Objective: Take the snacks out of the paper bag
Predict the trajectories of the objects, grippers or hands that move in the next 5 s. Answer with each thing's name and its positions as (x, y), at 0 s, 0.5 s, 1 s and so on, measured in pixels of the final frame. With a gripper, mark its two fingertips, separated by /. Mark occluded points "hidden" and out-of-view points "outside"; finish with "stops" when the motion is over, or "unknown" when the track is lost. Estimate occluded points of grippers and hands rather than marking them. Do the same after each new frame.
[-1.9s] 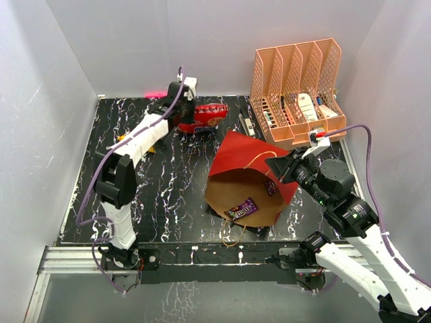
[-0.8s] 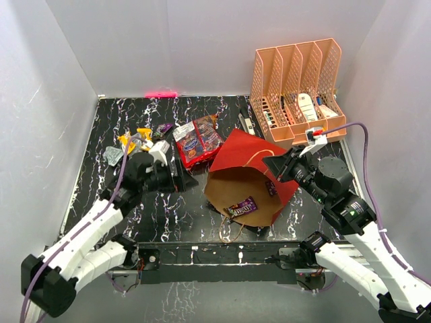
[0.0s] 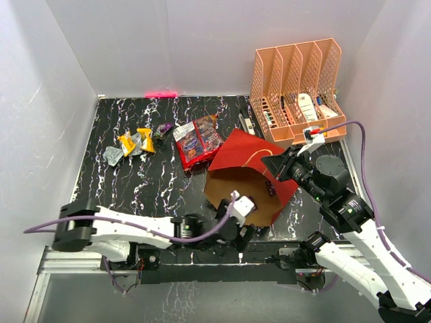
red paper bag: (250, 179) (250, 179) (249, 180) (250, 180) (254, 178) (257, 175) (257, 173) (261, 179) (262, 180) (264, 181) (265, 182)
purple candy packet: (240, 207) hidden hidden hidden (237, 212) (216, 202) (191, 179) (181, 165) (162, 140) (150, 129) (153, 132)
brown candy packet: (272, 187) (272, 187) hidden hidden (278, 188) (281, 186) (282, 184) (286, 186) stops
robot's left gripper: (235, 218)/(251, 233) (233, 204)/(246, 218) (230, 205)/(240, 215) (232, 215)/(235, 218) (228, 216)/(230, 217) (210, 211)/(211, 212) (184, 187)/(185, 187) (179, 181)/(180, 181) (151, 143)/(151, 143) (145, 133)/(146, 133) (146, 138)/(150, 134)
robot's right gripper: (263, 157)/(263, 156) (264, 156)/(264, 156) (261, 160)/(262, 160) (266, 165)/(267, 165) (271, 164)/(271, 164) (276, 159)/(277, 159) (280, 158)/(280, 158) (280, 158)/(281, 158) (282, 159)/(283, 159) stops

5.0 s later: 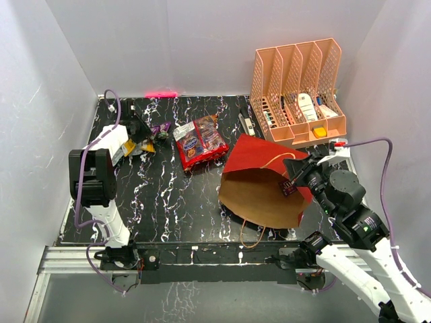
red paper bag: (265, 182) (265, 184) (262, 185) (257, 186) (255, 187) (254, 190) (254, 192) (254, 194) (257, 196) stops
brown candy packet: (289, 188) (289, 190) (287, 192) (283, 194) (280, 197) (279, 199) (279, 201) (278, 202) hidden hidden (262, 211)
robot's left gripper: (146, 137)/(150, 134) (143, 139)/(155, 130) (186, 192)/(198, 189) (235, 217)/(248, 230) (260, 207)/(269, 218) (259, 207)/(265, 213) (262, 201)/(267, 206) (271, 187)/(282, 197) (269, 190)/(282, 202) (268, 198)/(270, 199) (257, 211)/(258, 213)
robot's right gripper: (285, 158)/(285, 158) (286, 159)/(287, 159) (278, 156)/(279, 156) (272, 159)/(272, 158) (271, 159)/(272, 159) (272, 157)/(272, 157) (271, 157)/(271, 157) (271, 155)/(271, 155) (272, 155)/(272, 155) (276, 157)/(277, 157) (283, 156)/(284, 156)

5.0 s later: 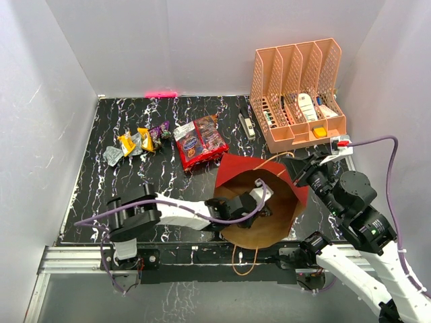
red paper bag: (260, 198) (260, 193) (261, 184) (262, 180) (262, 183) (263, 186) (263, 186) (262, 188) (251, 188) (258, 180) (271, 178)
brown candy packet: (263, 211) (252, 212) (240, 197) (236, 186) hidden hidden hidden hidden (139, 139) (139, 139) hidden
robot's left gripper: (256, 212)/(258, 213) (245, 214)/(247, 216) (234, 199)/(236, 201) (227, 174)/(229, 176) (191, 110)/(194, 111) (136, 116)/(138, 116) (139, 135)/(141, 135) (135, 136)/(147, 134) (131, 126)/(148, 123) (134, 120)/(155, 117) (141, 118)/(163, 116)
robot's right gripper: (283, 156)/(284, 156) (280, 156)/(280, 156) (279, 157)/(279, 157) (280, 158)/(280, 158) (282, 159)/(282, 159) (282, 160)/(283, 160) (282, 160)/(282, 160) (283, 161)/(283, 161) (266, 142)/(266, 141) (296, 138)/(296, 138) (328, 155)/(329, 155)

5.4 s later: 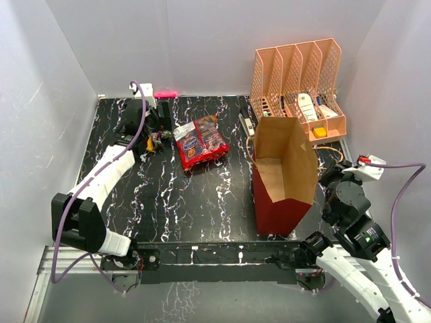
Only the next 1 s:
robot's left gripper: (145, 118)/(167, 117) (146, 115)/(170, 113) (117, 88)/(144, 89)
robot's right gripper: (334, 159)/(335, 159) (319, 148)/(347, 156) (343, 114)/(375, 115)

